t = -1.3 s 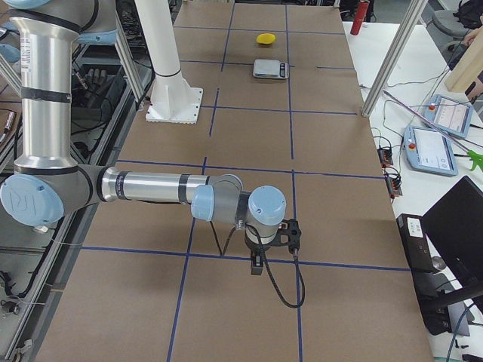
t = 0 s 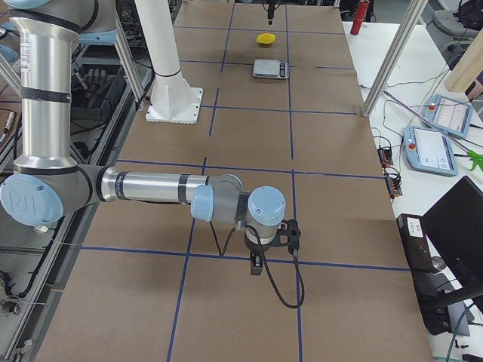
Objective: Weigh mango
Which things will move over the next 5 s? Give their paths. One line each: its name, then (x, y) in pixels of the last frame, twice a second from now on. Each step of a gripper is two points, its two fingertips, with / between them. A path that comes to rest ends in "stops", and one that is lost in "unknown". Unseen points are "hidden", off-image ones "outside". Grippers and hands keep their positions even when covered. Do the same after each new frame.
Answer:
yellow mango: (266, 38) (266, 38) (265, 39) (264, 39) (267, 45) (269, 52) (272, 58) stops
right gripper: (270, 25)/(270, 20) (271, 34)/(271, 29) (269, 39)/(269, 34) (267, 43)/(267, 38) (269, 49)/(270, 44) (272, 56)/(272, 50) (274, 62)/(275, 56) (275, 56)/(275, 51) (275, 49)/(275, 44) (275, 34)/(276, 30) (277, 11)/(277, 7)

